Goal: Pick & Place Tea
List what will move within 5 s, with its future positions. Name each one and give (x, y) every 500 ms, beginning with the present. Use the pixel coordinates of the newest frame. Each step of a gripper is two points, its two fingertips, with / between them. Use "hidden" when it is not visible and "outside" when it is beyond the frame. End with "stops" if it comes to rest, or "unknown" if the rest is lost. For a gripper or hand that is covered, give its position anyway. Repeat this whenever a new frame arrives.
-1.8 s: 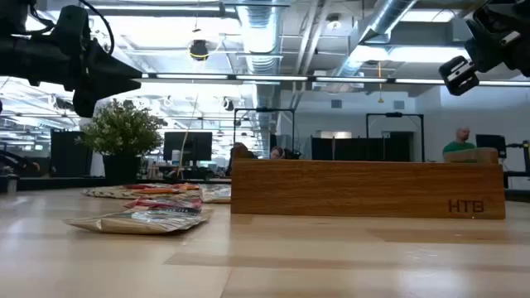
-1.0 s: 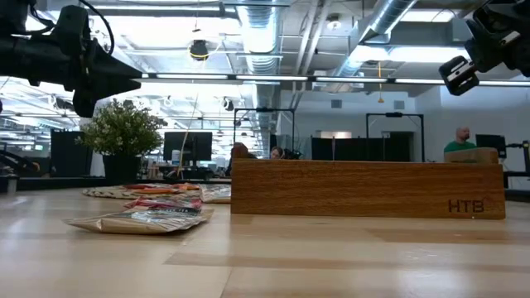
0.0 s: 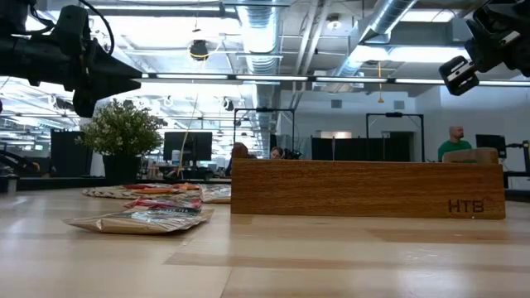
robot's right gripper: (485, 10)/(470, 22) (482, 11)/(468, 23) (438, 22)/(430, 32) (401, 44)/(399, 50) (357, 74)/(357, 75) (349, 102)/(350, 104) (342, 144)/(342, 143) (341, 165)/(340, 164) (343, 179)/(342, 177) (339, 178)/(338, 176) (344, 187)/(343, 186)

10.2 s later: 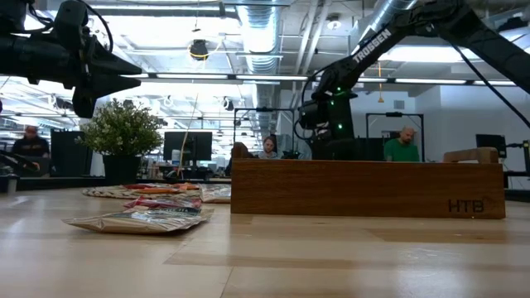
tan vanilla tea packet: hidden hidden hidden hidden hidden (357, 111) (380, 83) (417, 80) (431, 125) (426, 140) (423, 153)
robot's right gripper: (347, 183)/(348, 182) (350, 188)/(350, 188) (354, 197)/(355, 196) (357, 197)/(357, 197) (354, 168)/(354, 168) (356, 106)/(356, 106) (384, 79)/(384, 79) (424, 81)/(424, 81) (434, 128)/(434, 128) (428, 127)/(428, 127) (422, 140)/(422, 140)

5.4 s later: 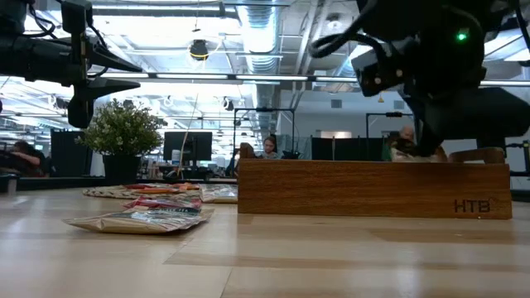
robot's right gripper: (425, 154)/(425, 154) (426, 153)/(426, 153) (433, 159)/(428, 151) (433, 145)/(425, 129) (417, 129)/(411, 116) (410, 111)/(406, 102) (402, 107)/(402, 106) (431, 127)/(431, 127) (441, 122)/(441, 122) (406, 127)/(406, 127) (419, 132)/(419, 132)

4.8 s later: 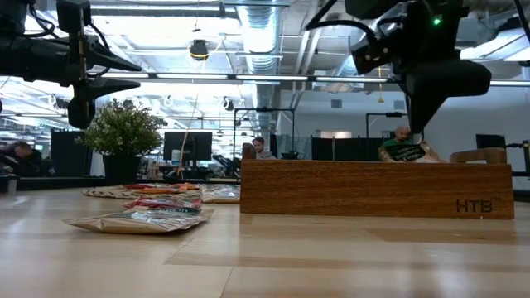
tan vanilla tea packet: (417, 169) (417, 169) (417, 169) (417, 169) (417, 169) (417, 169) (417, 169) (420, 165) (423, 162) (420, 173) (417, 181)
robot's right gripper: (416, 132)/(416, 132) (418, 134)/(418, 134) (431, 144)/(431, 144) (420, 118)/(420, 118) (404, 134)/(404, 134) (407, 152)/(407, 152) (407, 170)/(407, 170) (428, 165)/(428, 165) (430, 151)/(430, 151) (420, 143)/(420, 143) (462, 111)/(462, 111)

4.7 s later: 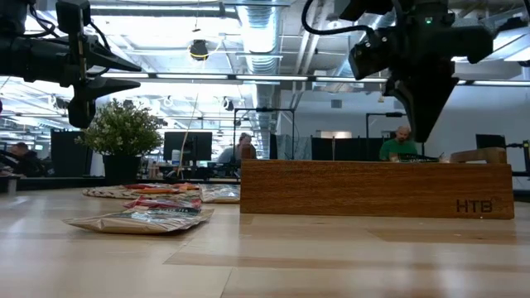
tan tea packet: hidden hidden hidden hidden hidden hidden hidden (505, 75) (455, 90) (420, 120) (418, 142)
robot's right gripper: (421, 142)/(421, 142) outside outside outside outside outside outside outside (437, 69)/(437, 69) (414, 111)/(414, 111) (423, 126)/(423, 126)

